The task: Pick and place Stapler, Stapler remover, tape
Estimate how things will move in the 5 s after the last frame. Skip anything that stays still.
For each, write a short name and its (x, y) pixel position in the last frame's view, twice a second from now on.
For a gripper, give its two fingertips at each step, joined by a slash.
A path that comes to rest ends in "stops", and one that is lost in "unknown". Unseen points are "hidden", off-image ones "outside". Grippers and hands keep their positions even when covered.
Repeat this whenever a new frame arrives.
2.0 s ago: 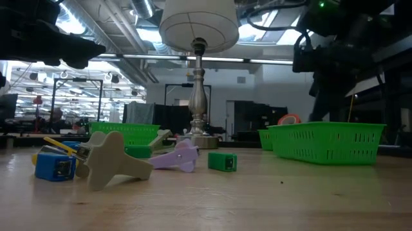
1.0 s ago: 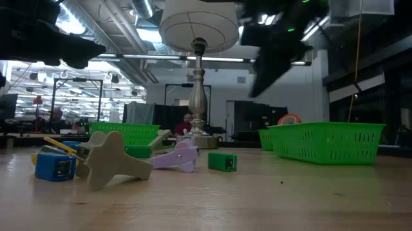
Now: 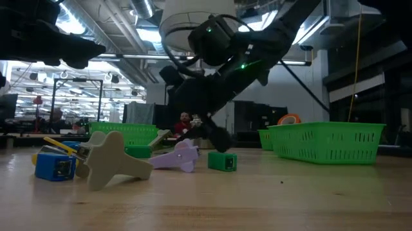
beige staple remover: (161, 142) (164, 143) (167, 144) (169, 145) (169, 145) (169, 145) (169, 145) (171, 145) (179, 136) (191, 114) (227, 93)
right gripper: (163, 128)/(176, 141) (161, 133)/(171, 141) (160, 133)/(171, 137) (162, 133)/(171, 136) (164, 130)/(172, 132) (173, 125)/(185, 126) (175, 136)/(186, 138) (177, 141)/(185, 144) (180, 132)/(184, 135) (188, 107)/(192, 110) (224, 85)/(228, 88)

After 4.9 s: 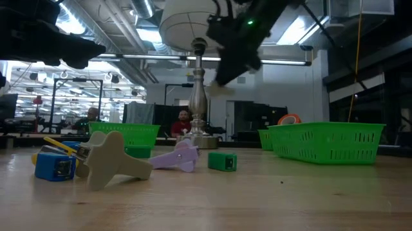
beige staple remover: (219, 90) (261, 105) (297, 118) (297, 126) hidden hidden hidden hidden hidden hidden hidden
purple staple remover: (176, 157) (176, 157) (176, 157) (176, 157) (176, 157) (176, 157) (176, 157) (176, 157) (176, 157) (184, 158) (187, 158)
right gripper: (216, 82)/(220, 85) (256, 95)/(262, 99) (291, 111)/(298, 114) (292, 117)/(297, 119) (274, 107)/(279, 111) (236, 98)/(243, 102) (191, 111)/(200, 116) (177, 126)/(185, 131) (170, 136)/(176, 142) (168, 140)/(179, 144) (183, 144)/(196, 147)

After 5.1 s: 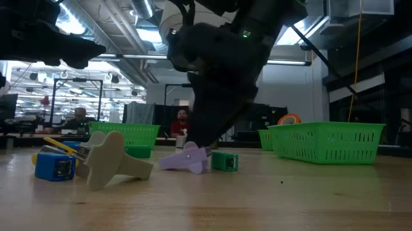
purple staple remover: (187, 158) (183, 155) (190, 132) (218, 92) (264, 102) (302, 120) (309, 128) hidden hidden hidden hidden
right gripper: (187, 145)/(200, 148) (190, 144)/(197, 147) (201, 121)/(207, 125) (226, 81)/(232, 85) (272, 91)/(278, 96) (313, 112)/(324, 120) (310, 118)/(334, 130) (305, 111)/(324, 122) (273, 98)/(280, 108) (203, 93)/(209, 100) (134, 89)/(138, 93)

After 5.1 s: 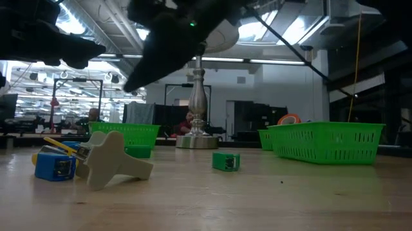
beige staple remover: (111, 161) (111, 161) (111, 161) (99, 162) (79, 163) (77, 162) (73, 161) (68, 161) (76, 159) (102, 157) (113, 156)
blue stapler: (55, 165) (55, 165) (55, 165) (52, 165) (48, 166) (44, 166) (41, 166) (39, 166) stops
right gripper: (124, 88)/(128, 92) (91, 83)/(100, 95) (85, 96)/(97, 115) (104, 148)/(113, 157) (89, 156)/(99, 165) (89, 157)/(98, 165) (82, 160)/(92, 170) (68, 154)/(78, 162) (67, 156)/(76, 164) (91, 155)/(99, 162) (101, 151)/(110, 158)

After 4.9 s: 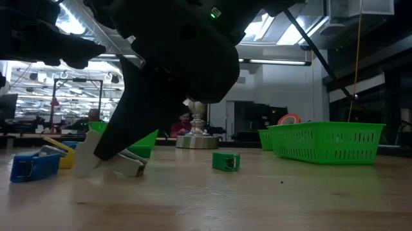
beige staple remover: (106, 157) (142, 156) (172, 160) (180, 161) (180, 161) (176, 162) (190, 163) (223, 143) (260, 115) (295, 94) (305, 115)
right gripper: (95, 153)/(104, 160) (132, 127)/(139, 133) (180, 66)/(186, 72) (183, 76)/(189, 81) (166, 120)/(175, 122) (163, 145)/(174, 147) (170, 143)/(180, 148) (203, 125)/(211, 131) (244, 105)/(250, 108) (281, 90)/(287, 93) (295, 106)/(301, 108)

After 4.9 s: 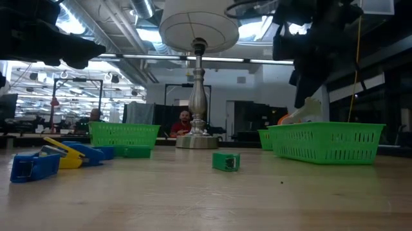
beige staple remover: (305, 112) (309, 132) (312, 133) stops
green stapler: (226, 161) (226, 161) (226, 161) (226, 161) (226, 161) (226, 161) (226, 161) (226, 161) (233, 150) (207, 161) (206, 160)
right gripper: (295, 106)/(302, 107) (293, 109)/(297, 112) (267, 96)/(274, 107) (225, 71)/(232, 84) (208, 51)/(220, 71) (229, 49)/(255, 71) (237, 74)/(270, 93) (226, 108)/(259, 125) (216, 140)/(247, 154) (202, 156)/(232, 168) (193, 155)/(222, 165)

